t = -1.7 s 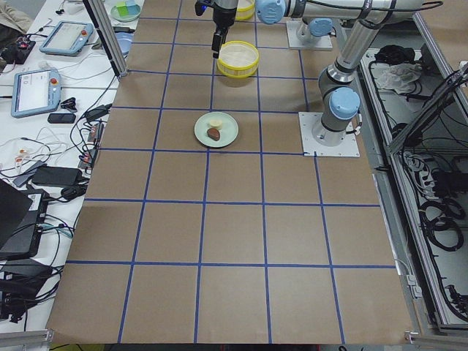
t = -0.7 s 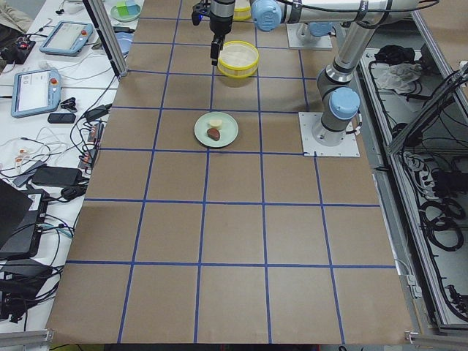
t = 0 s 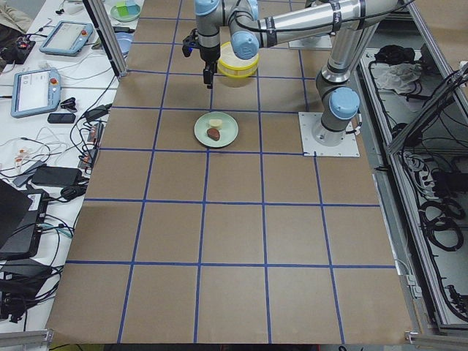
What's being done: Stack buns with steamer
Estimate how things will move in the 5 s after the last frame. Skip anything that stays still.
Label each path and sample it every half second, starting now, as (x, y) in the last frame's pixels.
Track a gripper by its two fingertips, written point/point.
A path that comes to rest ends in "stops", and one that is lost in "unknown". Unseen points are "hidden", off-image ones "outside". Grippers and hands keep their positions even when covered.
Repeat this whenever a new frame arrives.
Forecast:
white bun: (216, 122) (216, 122) (216, 122) (216, 122) (216, 122) (217, 100) (218, 73) (221, 55) (227, 57) (234, 58) (234, 60)
left gripper: (210, 88)/(212, 81) (210, 102)/(212, 96) (209, 115)/(211, 110) (210, 123)/(212, 118) (213, 125)/(215, 120) (215, 102)/(216, 97) (217, 75)/(218, 70) (220, 57)/(221, 52) (226, 57)/(227, 53) (232, 58)/(233, 54) (227, 65)/(228, 60)

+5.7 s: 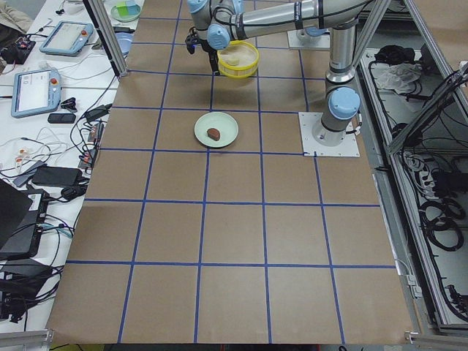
brown bun: (214, 134) (214, 134) (214, 134) (214, 134) (213, 134) (213, 133) (213, 132) (210, 106) (220, 80) (232, 56) (238, 45)
left gripper: (217, 75)/(219, 69) (208, 100)/(210, 93) (199, 125)/(202, 118) (201, 136)/(204, 128) (206, 140)/(208, 132) (209, 138)/(211, 131) (212, 136)/(213, 130) (210, 109)/(211, 103) (218, 83)/(220, 78) (230, 59)/(232, 53) (236, 49)/(237, 42)

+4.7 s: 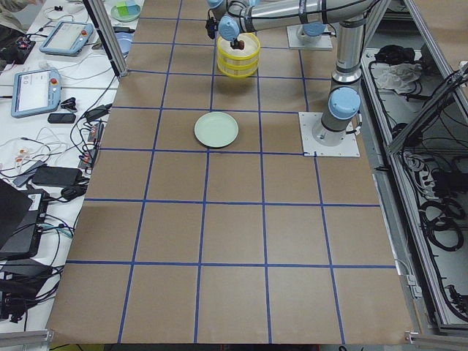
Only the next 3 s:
left gripper: (235, 48)/(237, 42) (236, 50)/(237, 42) (233, 53)/(234, 44) (221, 58)/(223, 50) (218, 61)/(220, 53) (215, 64)/(217, 56) (216, 65)/(219, 57)

